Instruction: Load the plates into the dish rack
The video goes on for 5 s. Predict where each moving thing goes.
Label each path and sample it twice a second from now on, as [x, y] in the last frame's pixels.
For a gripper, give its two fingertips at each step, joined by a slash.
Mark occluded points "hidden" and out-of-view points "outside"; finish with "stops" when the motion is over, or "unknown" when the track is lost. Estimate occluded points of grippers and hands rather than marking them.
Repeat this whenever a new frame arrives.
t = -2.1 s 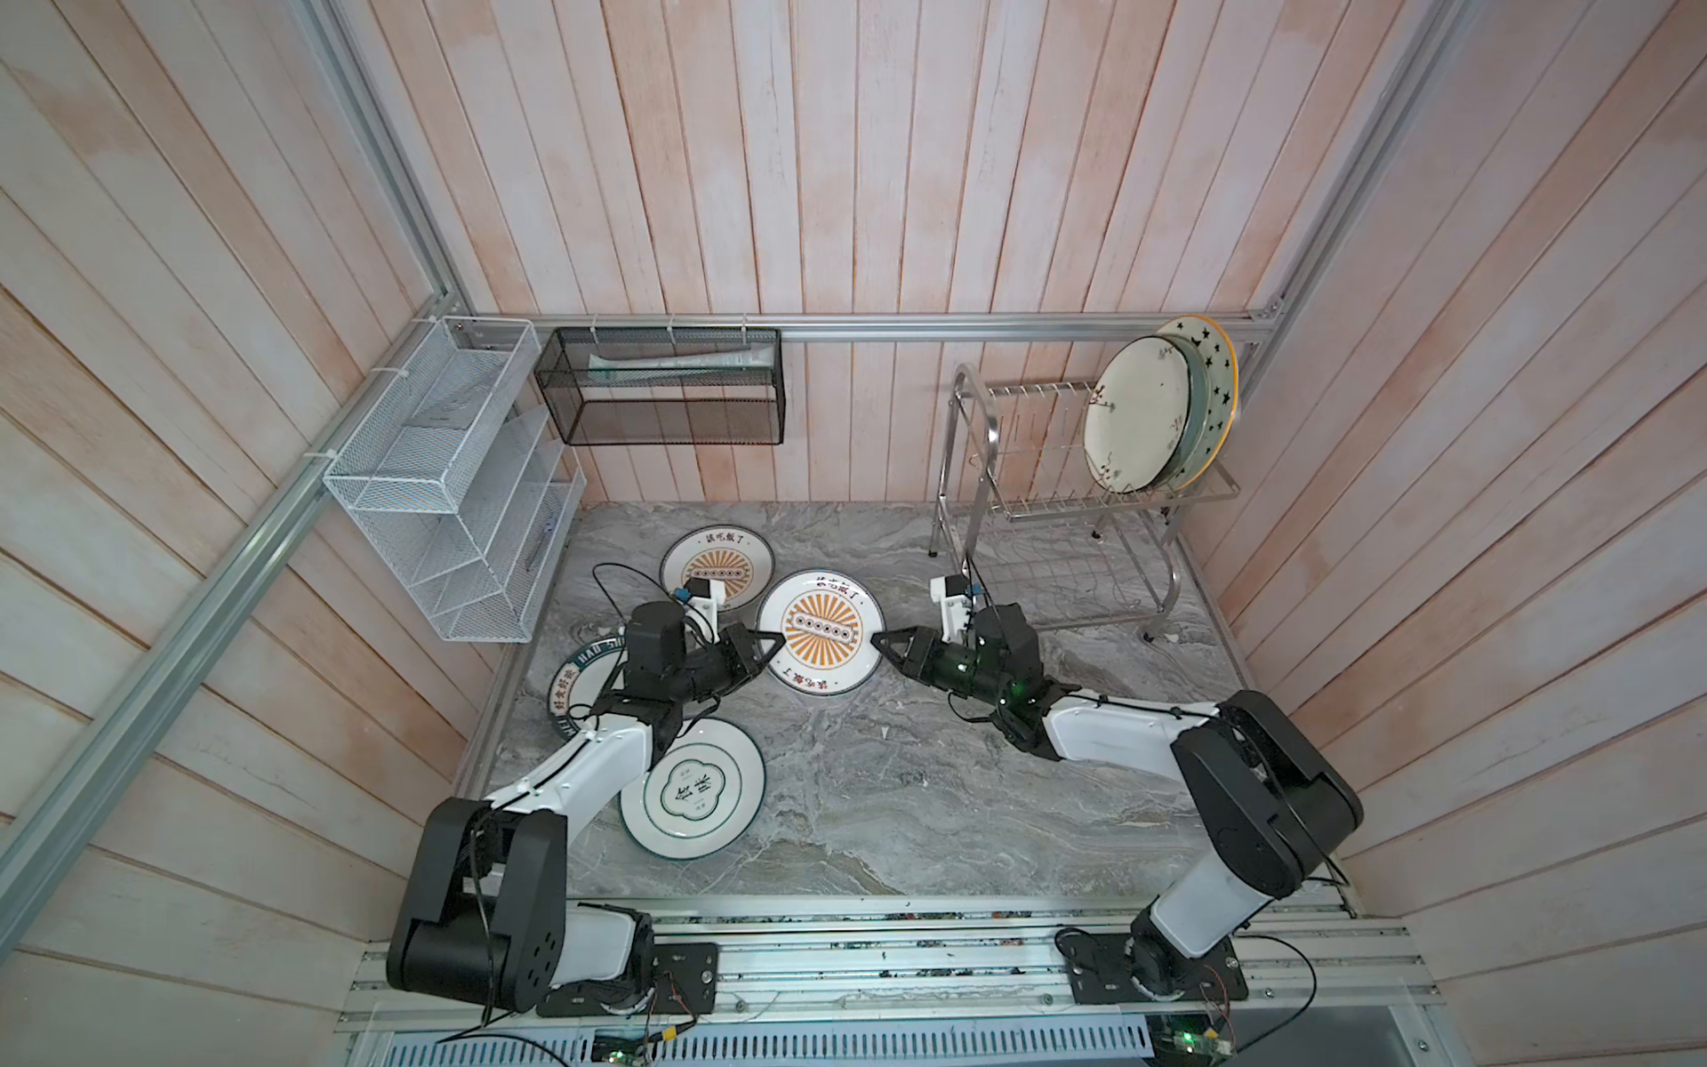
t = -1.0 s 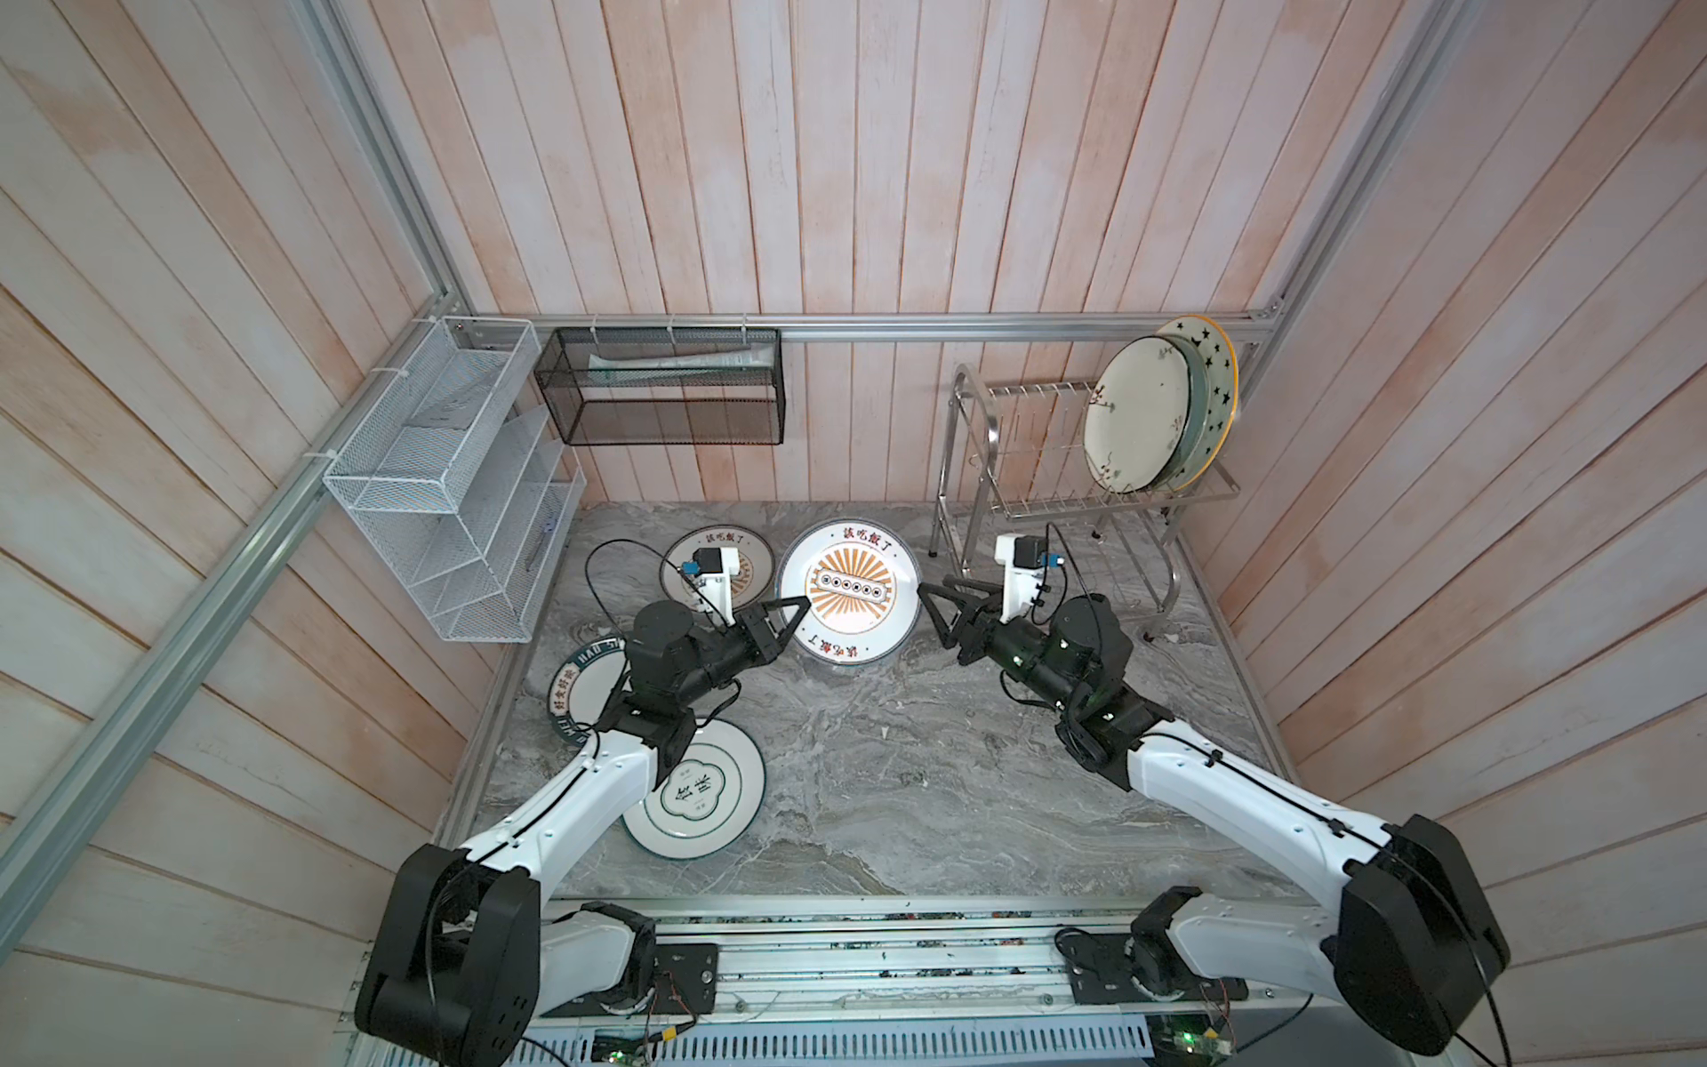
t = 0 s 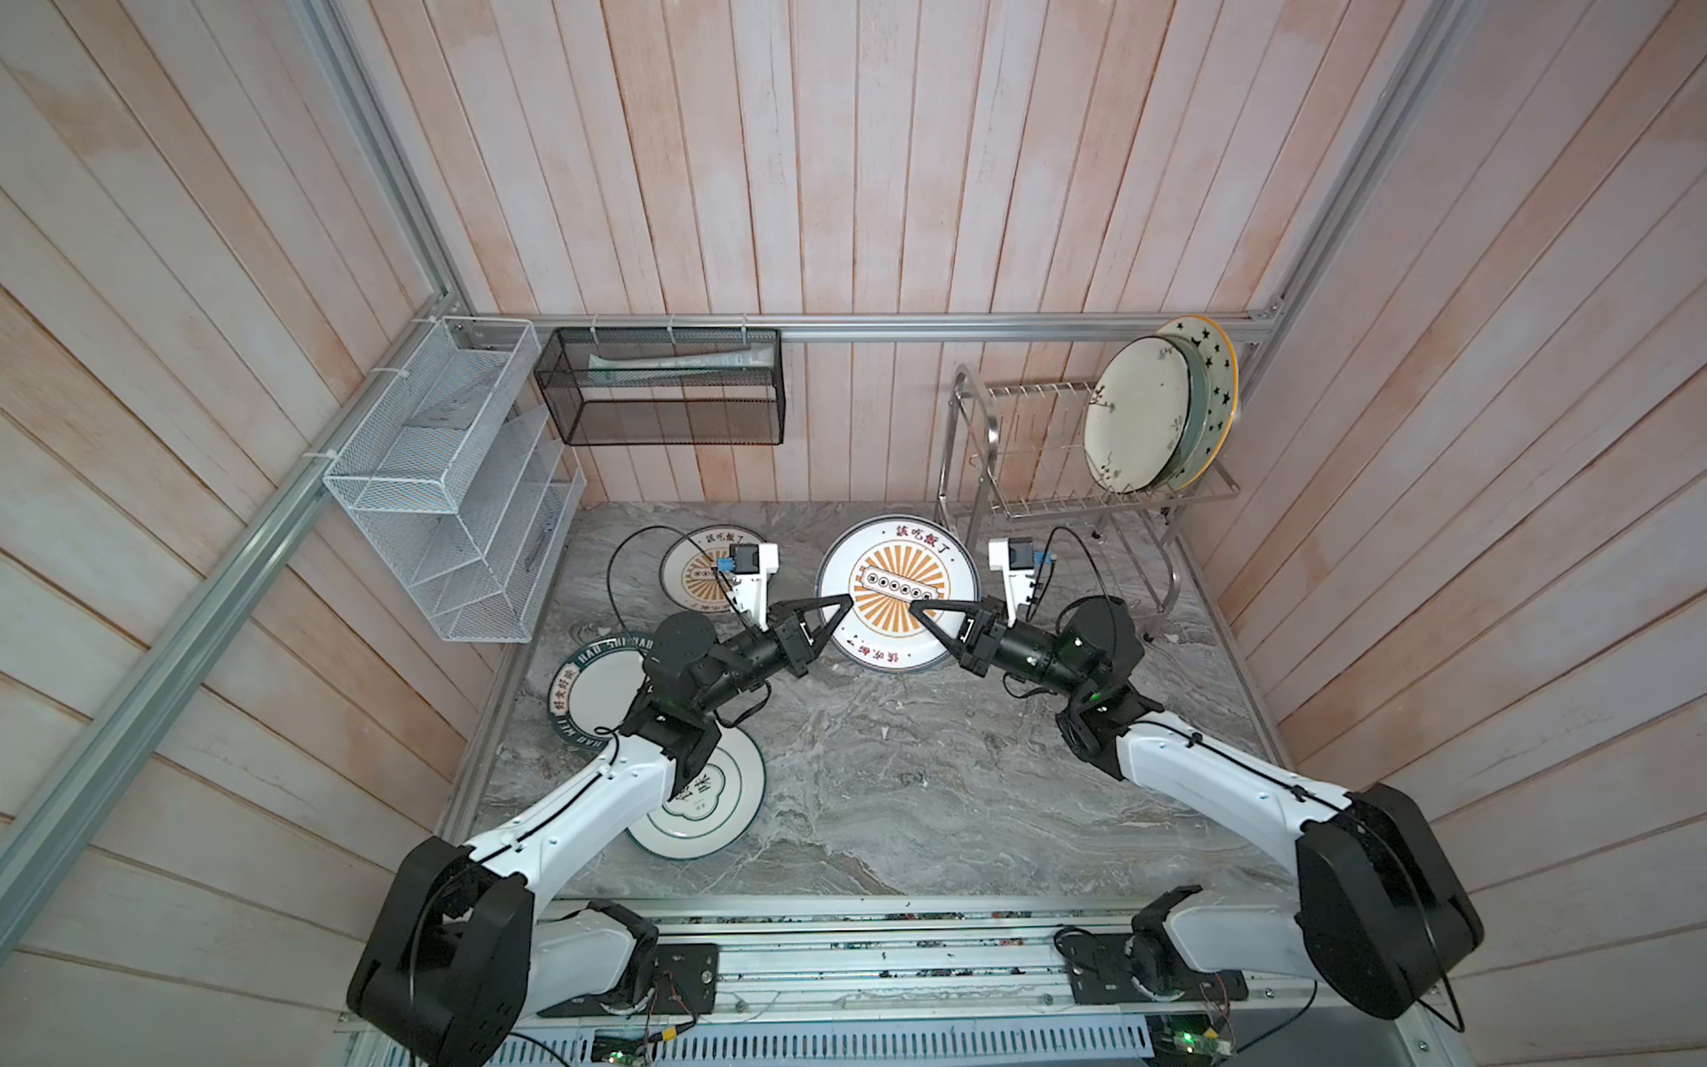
white plate with orange sunburst: [896, 592] [908, 591] [991, 534] [1092, 435] [1131, 376] [1123, 387] [1116, 406] [1110, 411] stops
robot's right gripper: [911, 607]/[912, 605] [912, 608]/[913, 606] [1002, 555]/[1005, 554] [1113, 453]/[1119, 453] [1141, 380]/[1149, 380] [1129, 405]/[1136, 405] [1124, 416]/[1132, 416] [1119, 419]/[1126, 418] stops

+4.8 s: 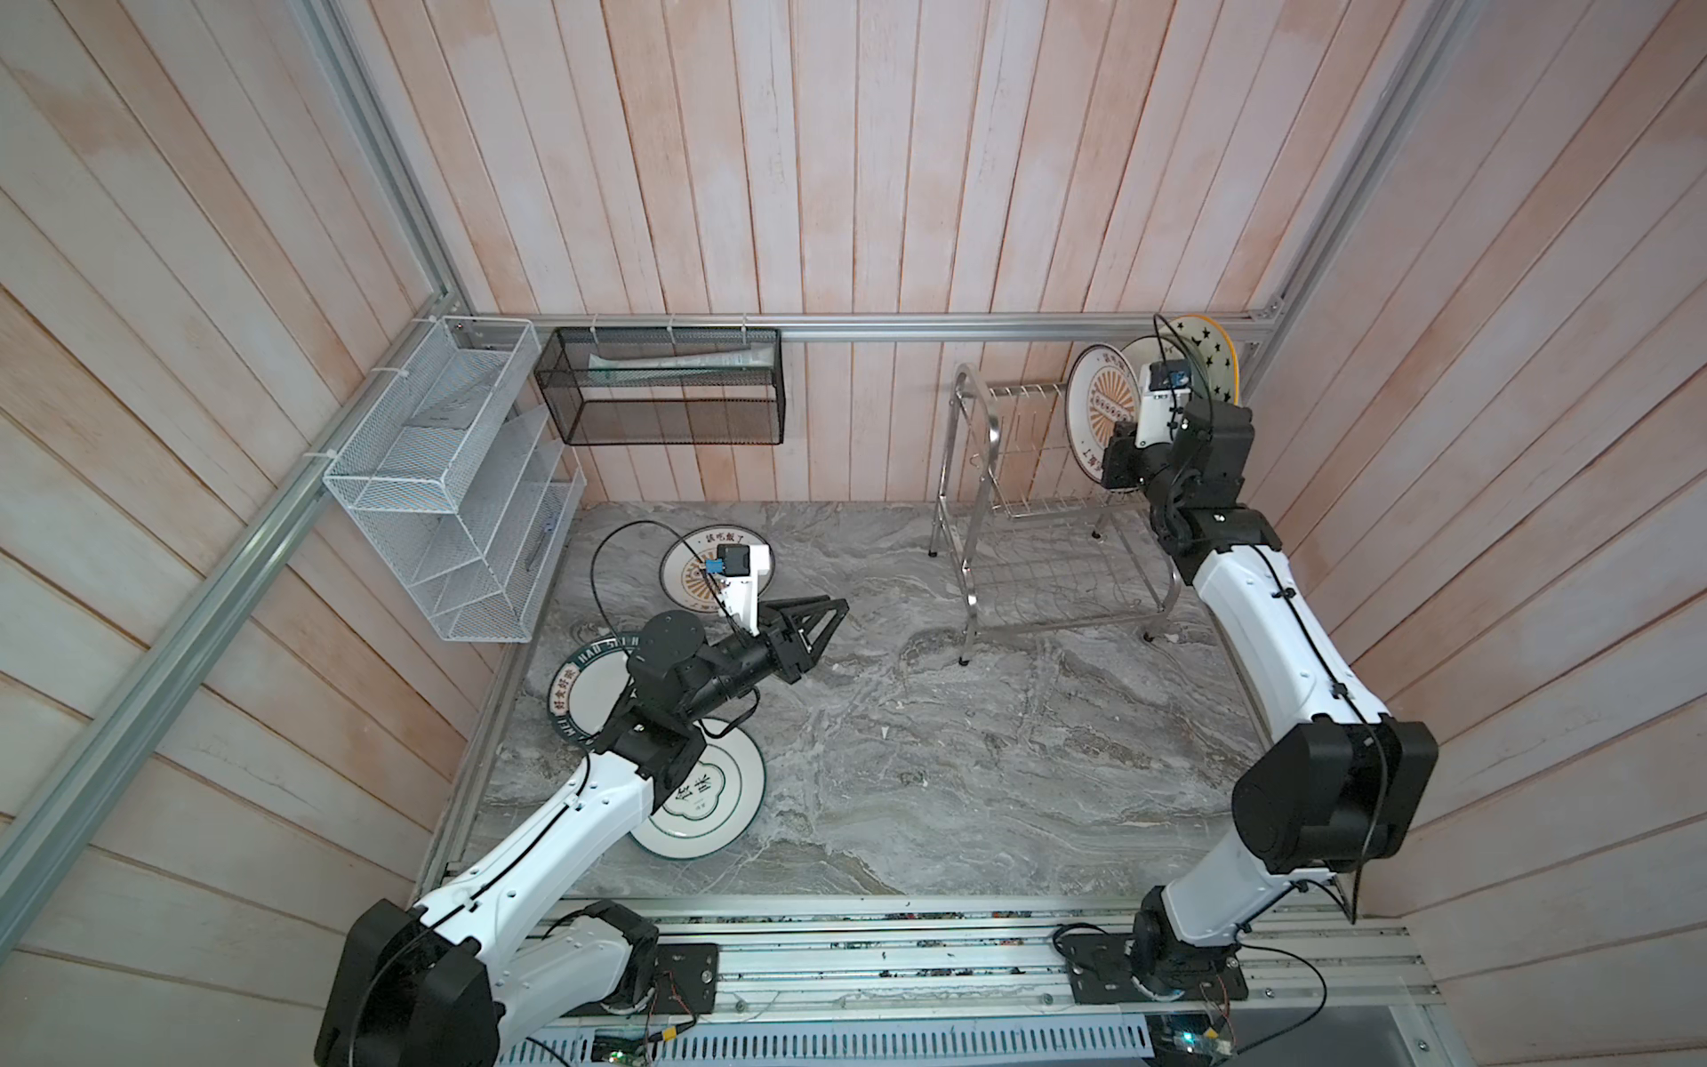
robot's left gripper: [830, 600]/[845, 604] [830, 600]/[845, 604] [830, 600]/[845, 604] [830, 600]/[845, 604] [830, 599]/[845, 604] [830, 599]/[845, 604] [829, 599]/[845, 604] [824, 598]/[840, 602] [796, 594]/[817, 594] [777, 596]/[801, 593] [738, 616]/[760, 605]
robot's right gripper: [1114, 426]/[1121, 426] [1116, 428]/[1122, 428] [1108, 430]/[1130, 429] [1125, 418]/[1142, 419] [1127, 410]/[1151, 412] [1124, 405]/[1155, 408] [1124, 384]/[1162, 386] [1138, 358]/[1186, 358] [1173, 372]/[1231, 367] [965, 492]/[1007, 473] [907, 583]/[941, 568]

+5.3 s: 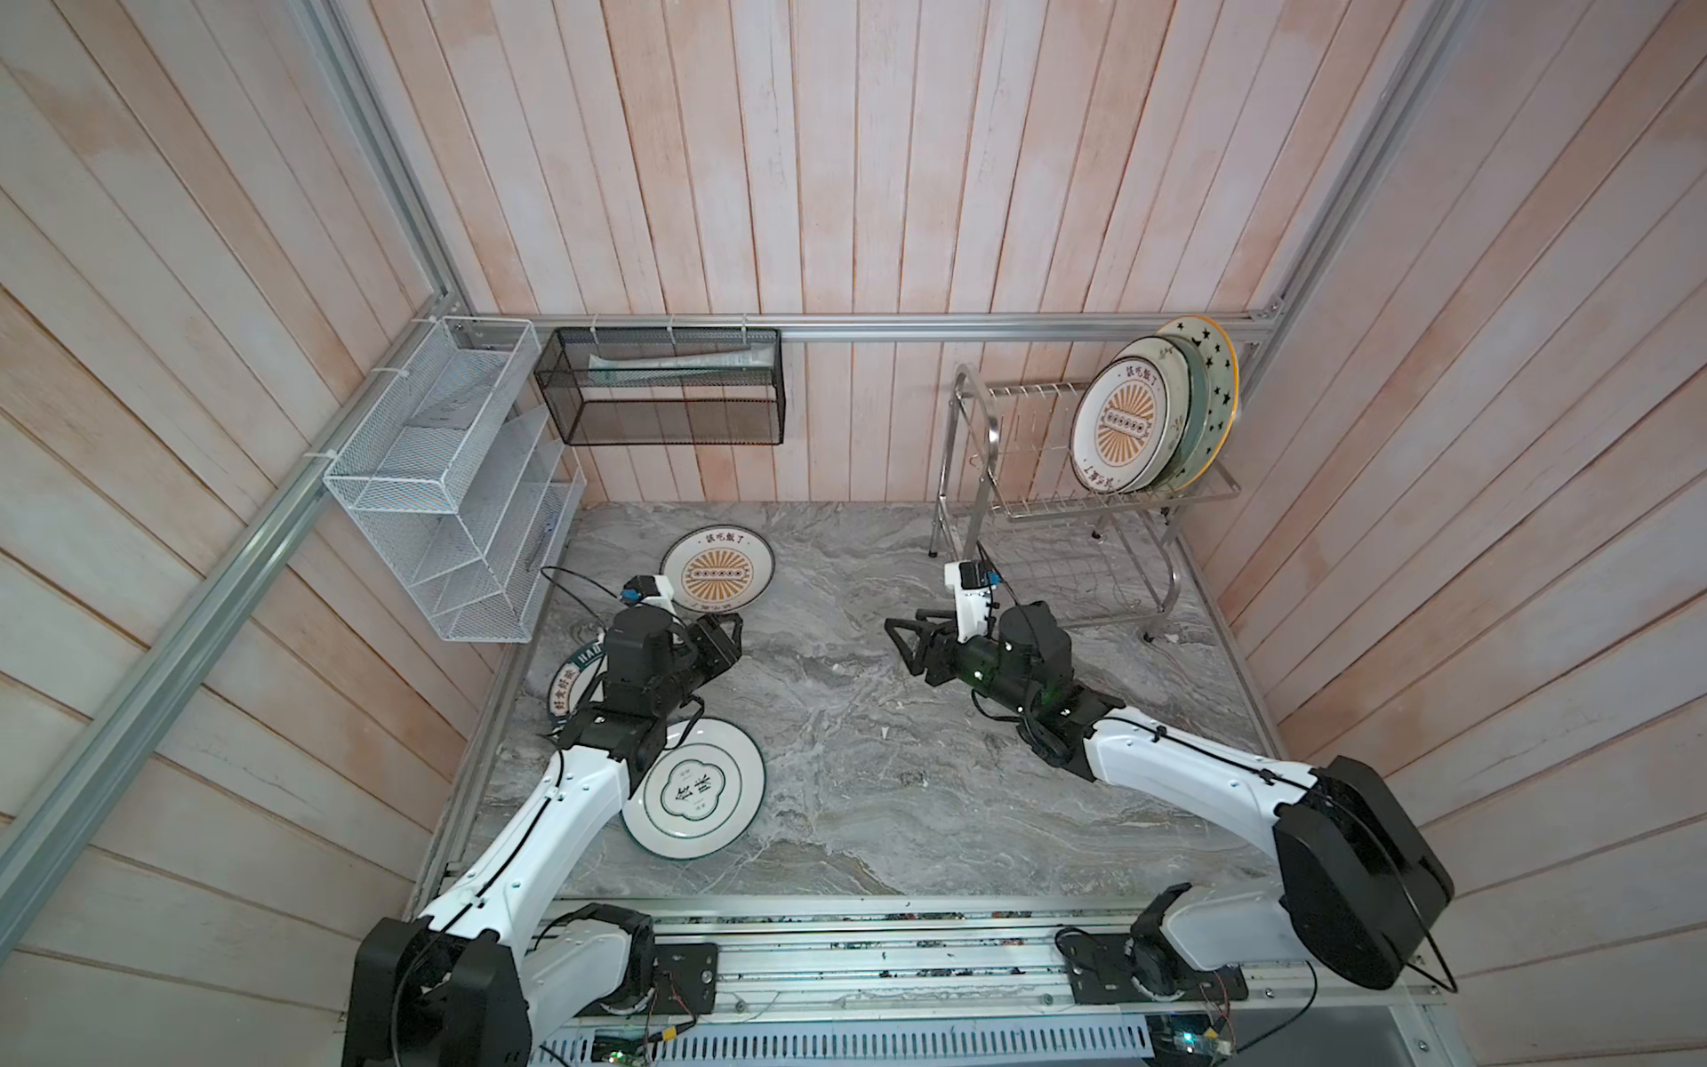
white plate with thin dark rim: [691, 787] [691, 787] [691, 787] [691, 787] [691, 787] [691, 787] [703, 782] [739, 760] [780, 716] [802, 681] [811, 662]
robot's left gripper: [716, 634]/[739, 618] [696, 668]/[717, 650] [703, 673]/[724, 655] [703, 672]/[724, 654] [705, 673]/[726, 655] [707, 673]/[728, 655] [709, 674]/[729, 656] [709, 674]/[729, 656] [713, 674]/[733, 657] [726, 672]/[745, 657] [738, 670]/[758, 656]
robot's right gripper: [887, 623]/[915, 614] [825, 678]/[842, 674] [785, 723]/[799, 725] [767, 741]/[779, 745] [752, 750]/[762, 754] [747, 759]/[752, 761] [752, 762]/[754, 763] [799, 745]/[801, 746] [839, 713]/[841, 714] [861, 674]/[863, 675] [872, 661]/[873, 662]

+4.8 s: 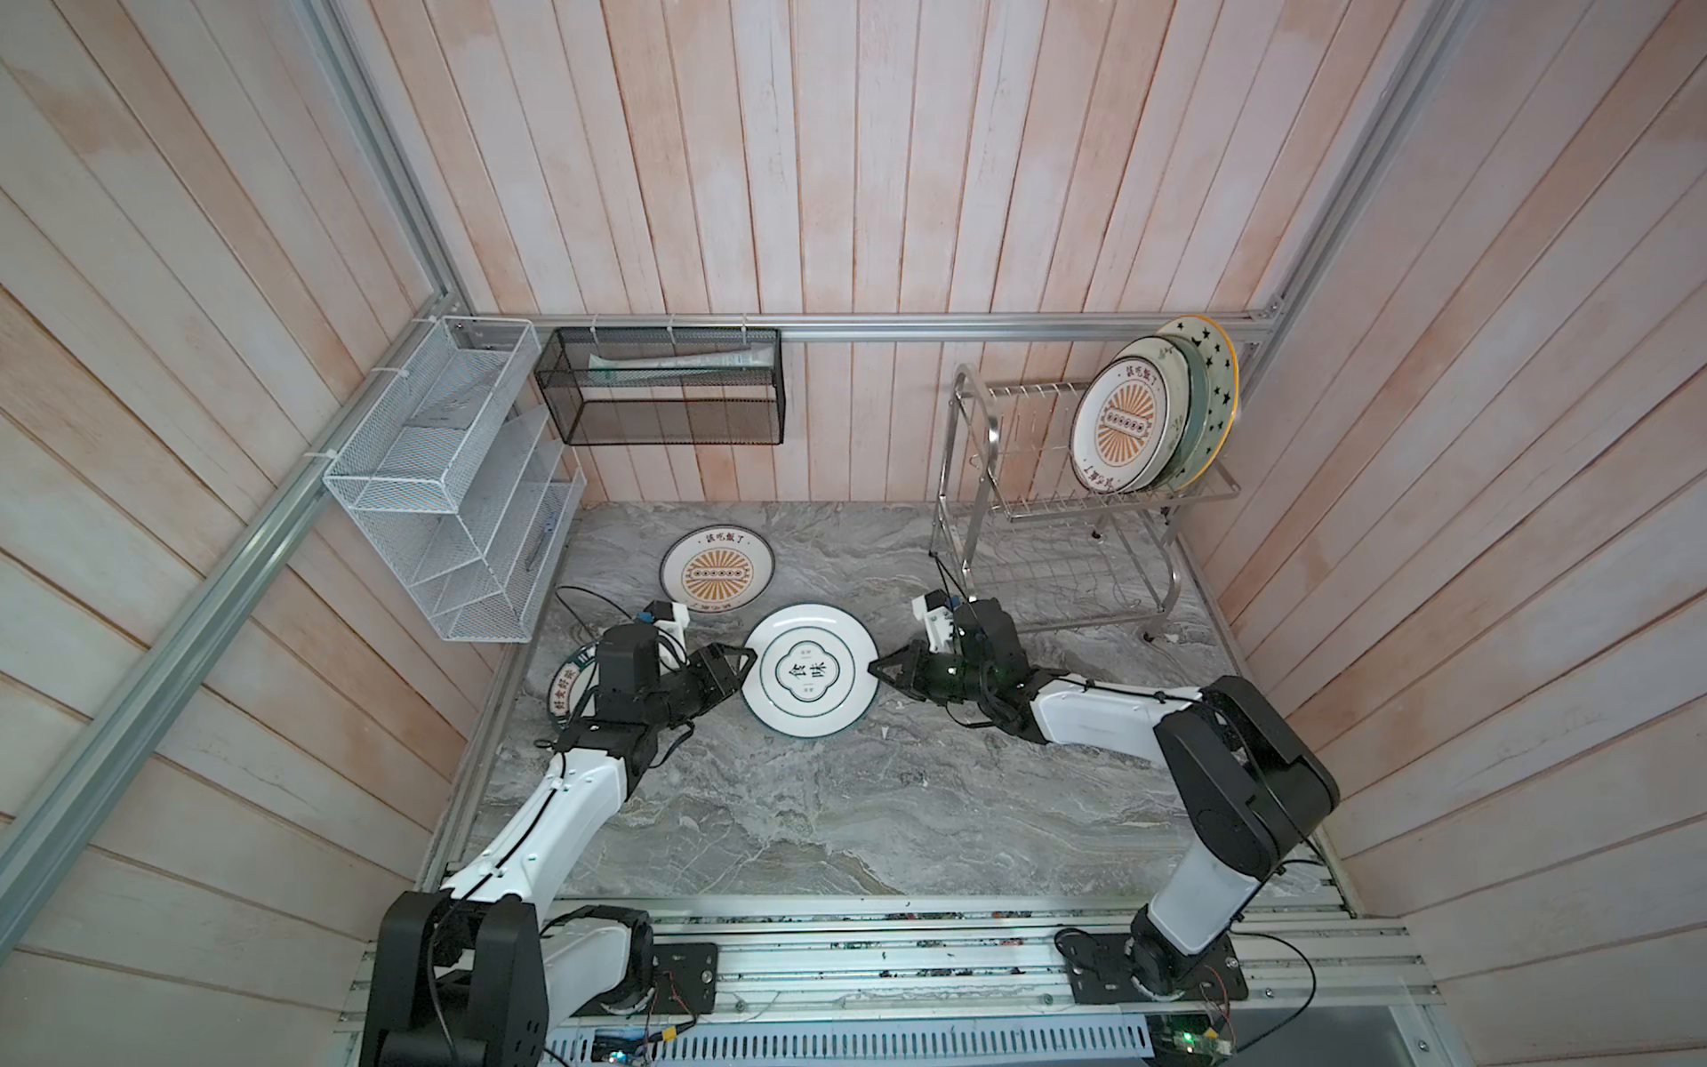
white plate with thin dark rim: [808, 670] [812, 657] [814, 650] [816, 643] [832, 632] [840, 621] [838, 622] [852, 606] [893, 562] [995, 475] [1134, 365]
robot's left gripper: [735, 669]/[754, 655] [745, 673]/[765, 660] [762, 665]/[772, 659] [768, 660]/[769, 659] [781, 647]/[782, 646] [786, 636]/[787, 635] [786, 632]/[788, 631] [777, 635]/[791, 628] [760, 617]/[776, 613] stops
robot's right gripper: [869, 668]/[870, 669] [875, 653]/[877, 654] [877, 651]/[879, 652] [879, 646]/[880, 647] [880, 625]/[890, 629] [870, 623]/[877, 625] [869, 626]/[871, 627] [875, 623]/[878, 623] [919, 577]/[922, 576] [993, 513]/[998, 512] [1150, 399]/[1156, 399]

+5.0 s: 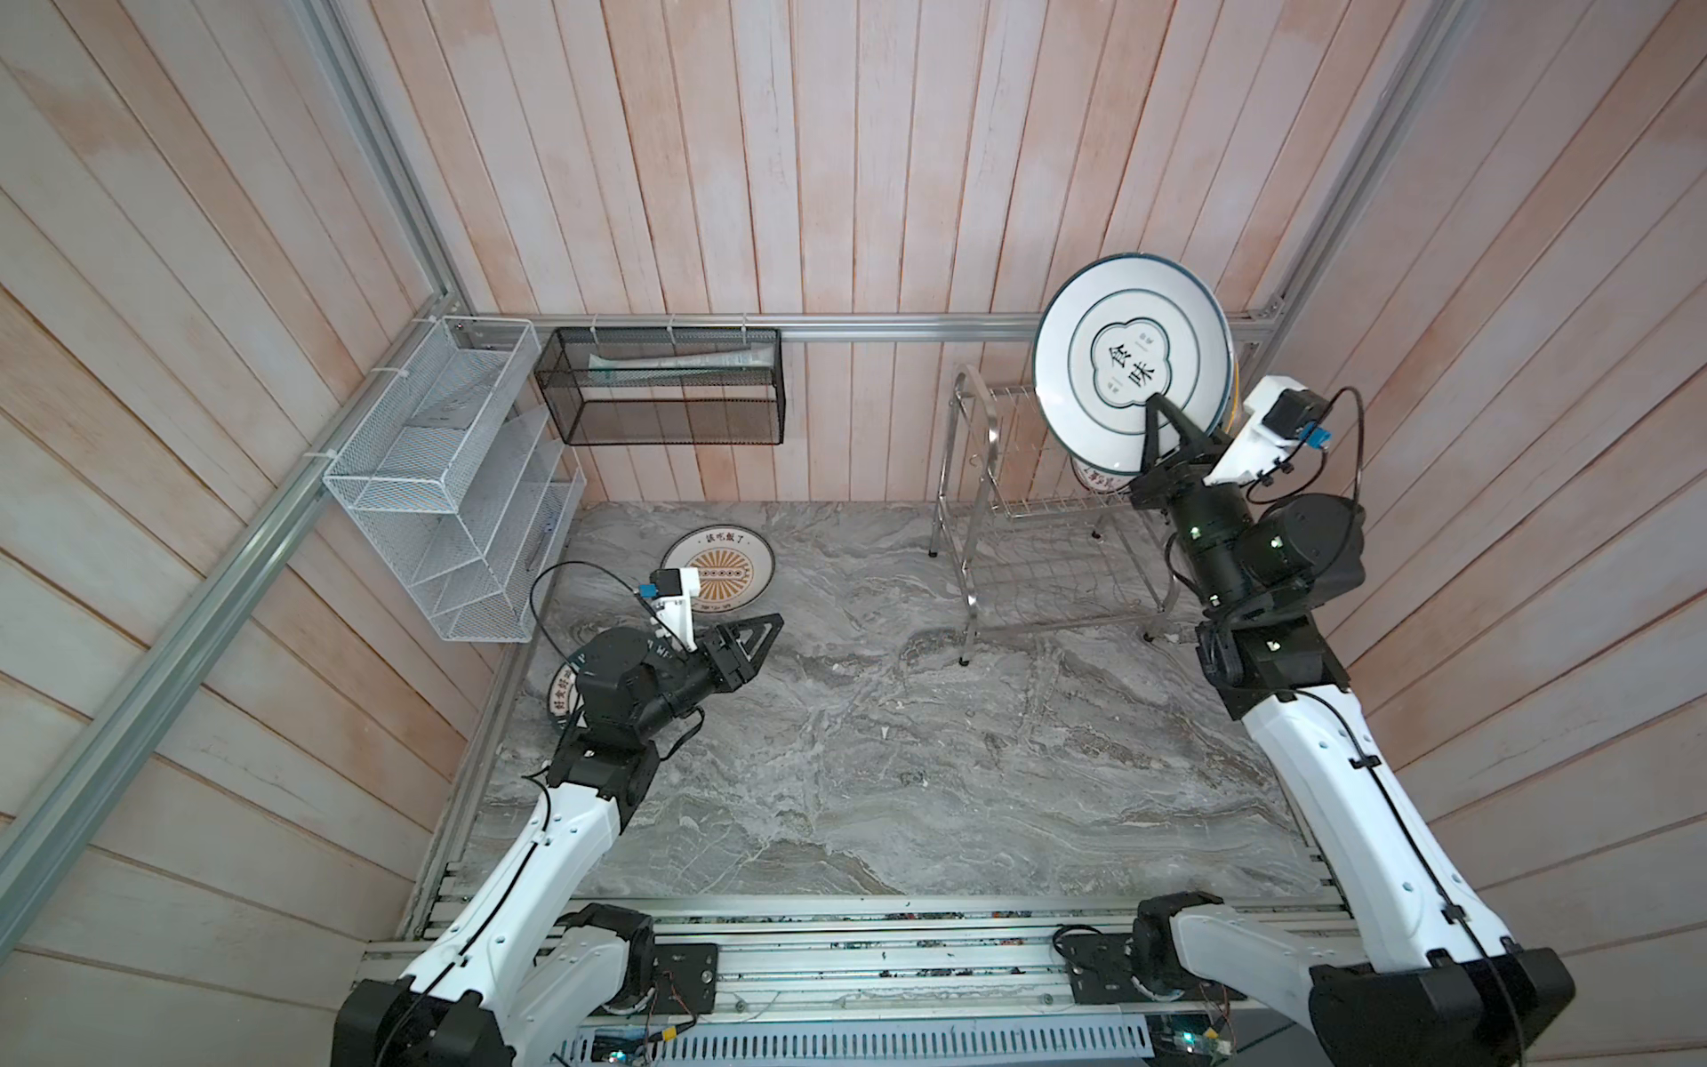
white plate with thin dark rim: [1134, 365] [1136, 360] [1122, 383] [1115, 391] [1096, 399] [1093, 406] stops
robot's right gripper: [1151, 398]/[1157, 398] [1155, 383]/[1162, 384] [1141, 402]/[1148, 402] [1141, 405]/[1148, 406] [1114, 413]/[1122, 413] [1116, 417]/[1123, 417] [1113, 428]/[1120, 428] [1112, 429]/[1119, 429] [1109, 425]/[1125, 426] [1114, 414]/[1146, 415] [1173, 376]/[1213, 380]

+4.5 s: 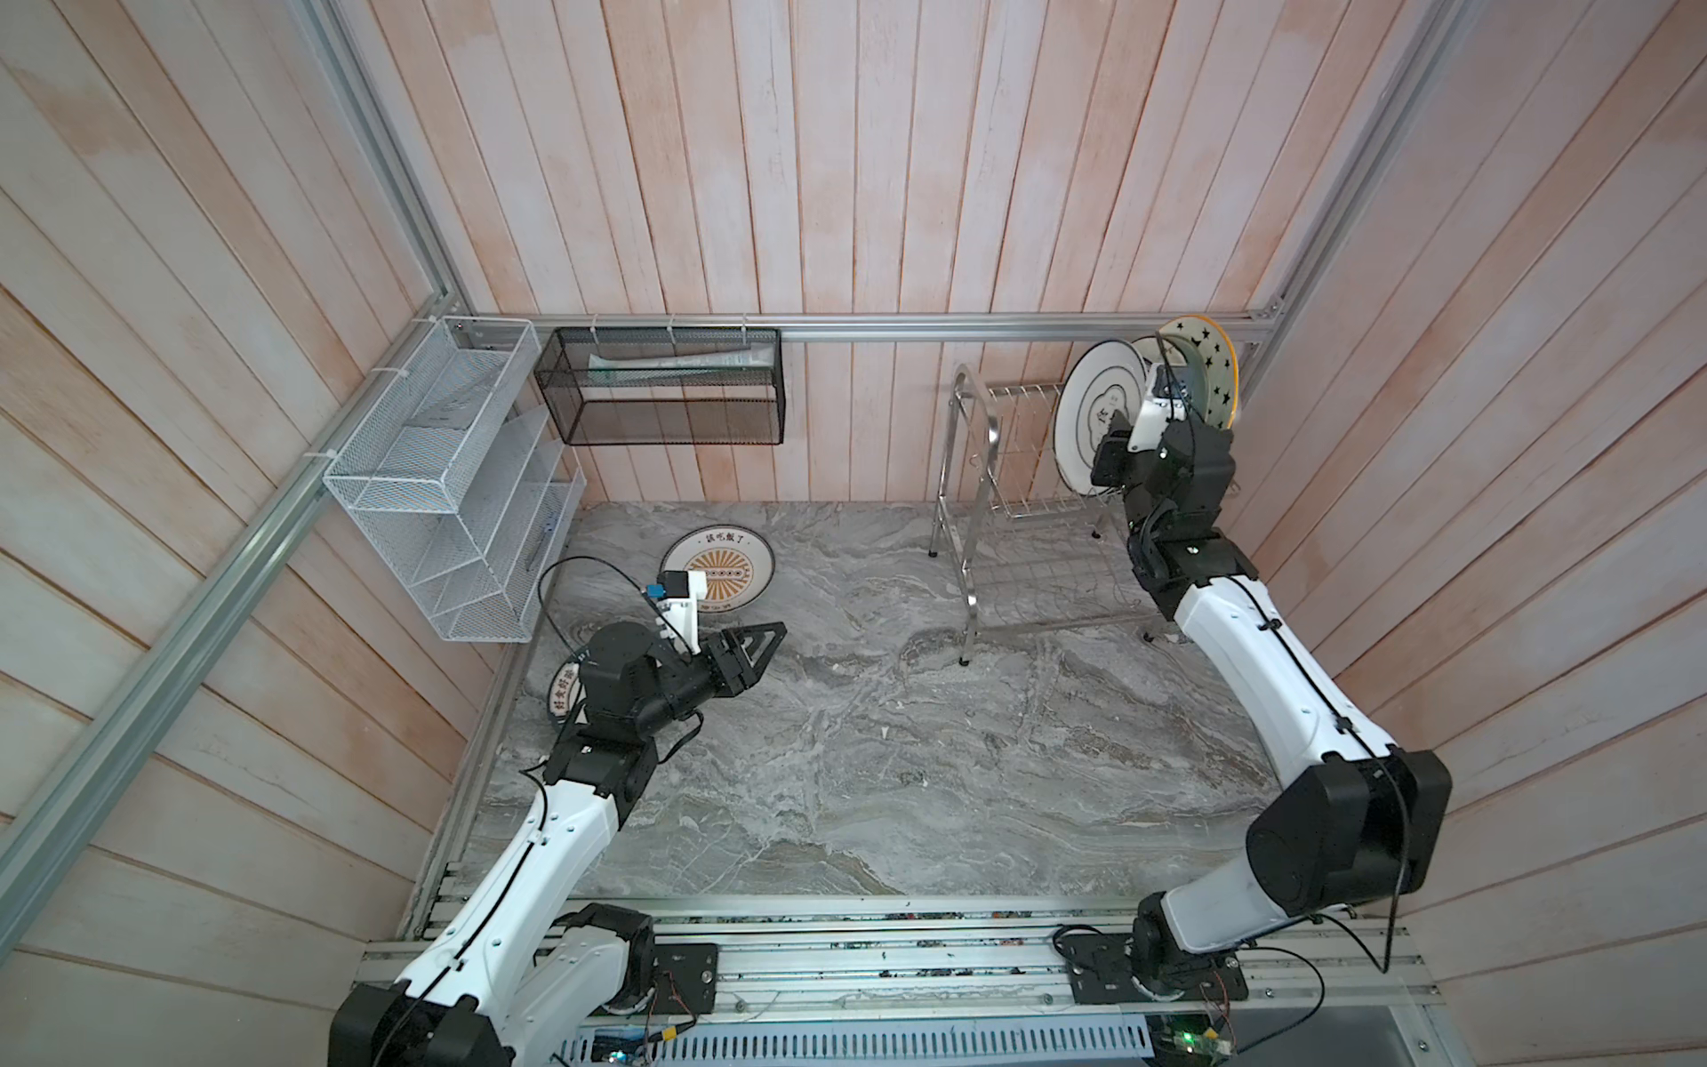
robot's left gripper: [764, 632]/[784, 629] [760, 630]/[781, 626] [748, 628]/[770, 621] [716, 647]/[741, 632] [685, 660]/[707, 639] [666, 626]/[685, 605] [673, 605]/[690, 586] [675, 606]/[690, 590] [679, 607]/[687, 597] [682, 595]/[684, 592] [688, 589]/[688, 588]
robot's right gripper: [1114, 413]/[1146, 415] [1173, 376]/[1214, 380] [1054, 469]/[1089, 459] [916, 602]/[936, 592] [861, 662]/[874, 654] [866, 669]/[879, 661] stops

